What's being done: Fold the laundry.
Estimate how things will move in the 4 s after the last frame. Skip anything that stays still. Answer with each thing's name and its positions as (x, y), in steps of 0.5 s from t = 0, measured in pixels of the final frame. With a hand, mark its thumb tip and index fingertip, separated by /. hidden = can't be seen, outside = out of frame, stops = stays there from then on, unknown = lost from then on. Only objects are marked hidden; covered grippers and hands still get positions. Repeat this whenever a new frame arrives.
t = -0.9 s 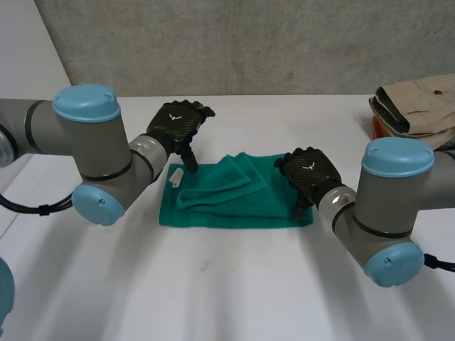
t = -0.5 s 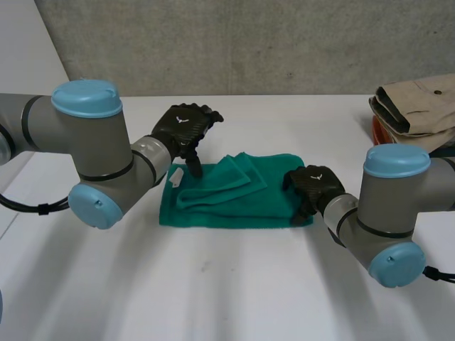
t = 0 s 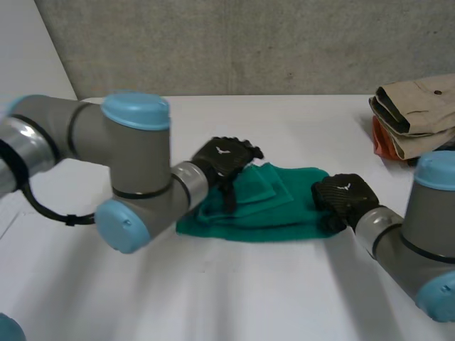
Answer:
green towel: (257, 205) (261, 209) (263, 211) (267, 212) (274, 213) (280, 215) (282, 216) (287, 216) (305, 219)
left black-gloved robot hand: (230, 210)/(262, 156) (240, 222)/(268, 172) (209, 198)/(229, 150) (191, 181)/(210, 131) (202, 186)/(223, 131) (213, 190)/(237, 131) (263, 228)/(291, 174) (197, 209)/(211, 166) (171, 198)/(189, 141)
right black-gloved robot hand: (323, 226)/(317, 204) (331, 235)/(322, 212) (335, 237)/(325, 215) (342, 236)/(332, 215) (353, 236)/(342, 214) (365, 235)/(353, 213) (354, 239)/(339, 216) (364, 233)/(351, 211) (390, 214)/(373, 187)

